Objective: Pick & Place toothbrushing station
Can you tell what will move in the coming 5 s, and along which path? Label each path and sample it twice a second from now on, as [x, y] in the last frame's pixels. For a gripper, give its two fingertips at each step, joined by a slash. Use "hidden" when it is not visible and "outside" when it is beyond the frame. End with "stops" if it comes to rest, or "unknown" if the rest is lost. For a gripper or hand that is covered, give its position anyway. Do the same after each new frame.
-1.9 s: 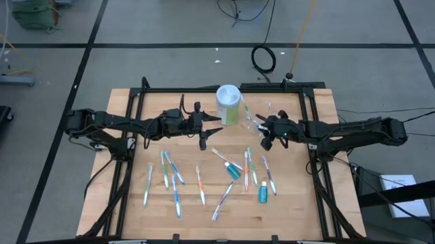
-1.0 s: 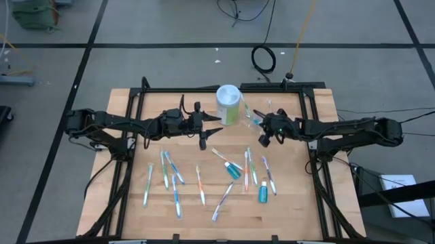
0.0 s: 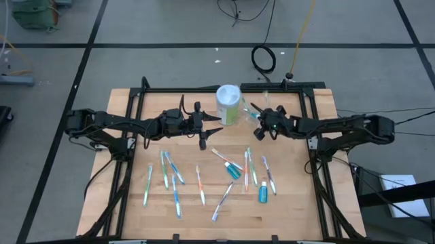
white and green wipes canister: [228, 104] [228, 104] [228, 104] [228, 104] [227, 104] [220, 100] [213, 95] stops
green toothbrush: [252, 166] [252, 166] [252, 166] [252, 166] [252, 166] [252, 166] [252, 166] [252, 166] [253, 166] [253, 158] [252, 145]
robot's left gripper: [222, 119]/[223, 128] [222, 119]/[223, 128] [220, 117]/[222, 126] [216, 123]/[217, 131] [215, 119]/[217, 127] [197, 104]/[202, 112] [193, 106]/[197, 114] [193, 113]/[196, 121] stops
robot's right gripper: [259, 118]/[259, 118] [258, 107]/[258, 107] [257, 108]/[258, 107] [256, 125]/[259, 121] [239, 119]/[241, 115] [230, 107]/[233, 104] [223, 108]/[225, 104] [246, 157]/[248, 153] [248, 161]/[251, 158] [250, 162]/[252, 159] [252, 158]/[254, 156]

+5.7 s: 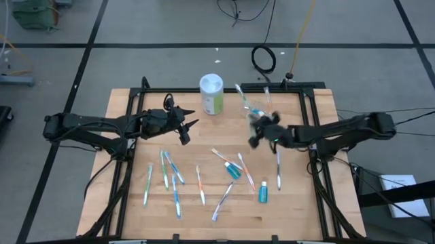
green toothbrush: [252, 126] [271, 103] [274, 108] [273, 110] [272, 108] stops
green toothbrush: [164, 169] [164, 169] [164, 169] [164, 169] [164, 169] [164, 169] [167, 170] [169, 171] [167, 170] [169, 161] [190, 127]
blue toothbrush: [174, 167] [174, 167] [174, 167] [174, 167] [174, 167] [174, 167] [175, 167] [177, 167] [180, 166] stops
robot's left gripper: [195, 111]/[199, 119] [195, 111]/[198, 119] [195, 112]/[198, 120] [183, 130]/[186, 136] [165, 147]/[171, 151] [156, 156]/[162, 159] [157, 158]/[163, 162] [169, 163]/[174, 167] [165, 162]/[171, 166] [172, 157]/[173, 157] [193, 120]/[193, 120]
robot's right gripper: [251, 122]/[251, 122] [273, 98]/[273, 98] [271, 109]/[271, 109] [269, 110]/[273, 108] [264, 109]/[272, 105] [267, 104]/[275, 99] stops

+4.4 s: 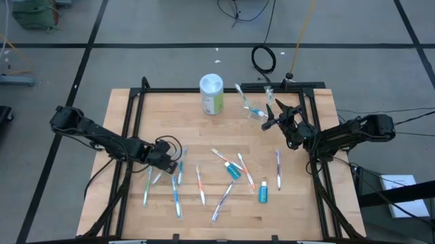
green toothbrush: [164, 169] [186, 129] [215, 115] [244, 101] [249, 95] [247, 98] [243, 100] [250, 97] [255, 100] stops
robot's left gripper: [170, 160]/[171, 161] [189, 125]/[190, 125] [216, 113]/[216, 113] [250, 96]/[250, 96] [250, 92]/[250, 92] [247, 96]/[247, 96] [242, 94]/[242, 95] [237, 97]/[241, 103] [223, 123]/[223, 131] [201, 124]/[199, 132] [192, 123]/[190, 130]
robot's right gripper: [267, 104]/[275, 100] [267, 104]/[275, 99] [267, 104]/[275, 99] [266, 104]/[274, 101] [267, 105]/[274, 101] [267, 105]/[274, 101] [266, 106]/[274, 102] [266, 106]/[273, 102] [262, 108]/[269, 104] [243, 129]/[248, 122] [216, 165]/[219, 157]

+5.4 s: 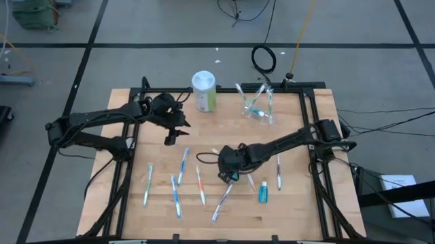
blue mouthwash bottle: [232, 170] [234, 171] [234, 170] [236, 170] [237, 170] [237, 160] [250, 112] [253, 108] [256, 105] [259, 103] [257, 106]
robot's right gripper: [225, 167]/[229, 161] [226, 168]/[230, 163] [227, 169]/[231, 165] [227, 167]/[231, 162] [228, 168]/[230, 165] [223, 156]/[225, 153] [248, 101]/[253, 99] [254, 90]/[258, 89] [256, 95]/[259, 94] [256, 97]/[260, 96] [252, 100]/[257, 98]

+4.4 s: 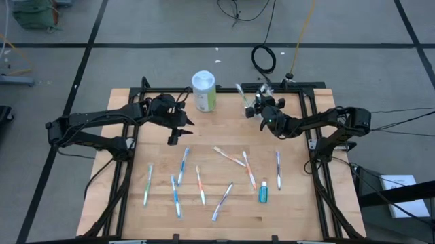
blue mouthwash bottle: [259, 102] [257, 105] [256, 107] [254, 107] [257, 110] [257, 112] [258, 110] [259, 113] stops
robot's right gripper: [256, 96]/[260, 95] [253, 99]/[257, 98] [251, 101]/[257, 98] [247, 98]/[253, 93] [246, 99]/[252, 92] [249, 105]/[254, 99] [252, 105]/[254, 102] [252, 104]/[255, 102] [254, 109]/[258, 107] stops

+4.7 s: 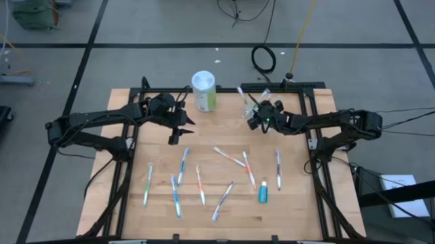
green toothbrush: [256, 104] [256, 104] [256, 104] [256, 104] [253, 103] [251, 103] [249, 103] stops
green toothbrush: [246, 104] [246, 104] [246, 104] [246, 104] [243, 104] [241, 104] stops
orange toothbrush: [268, 113] [268, 113] [268, 113] [268, 113] [265, 113] [262, 113] [260, 112] stops
small blue toothpaste tube: hidden hidden hidden [256, 117] [253, 116] [251, 116] [249, 116] stops
blue mouthwash bottle: [258, 115] [258, 115] [258, 116] [258, 117] [256, 116] [254, 116] [252, 116] [250, 117] stops
robot's right gripper: [253, 110]/[258, 106] [253, 105]/[260, 101] [263, 110]/[268, 107] [267, 109]/[269, 108] [264, 112]/[265, 111] [259, 113]/[260, 112] [257, 113]/[258, 112] [258, 113]/[259, 112] [255, 115]/[255, 115] [248, 118]/[248, 118] [247, 116]/[247, 116]

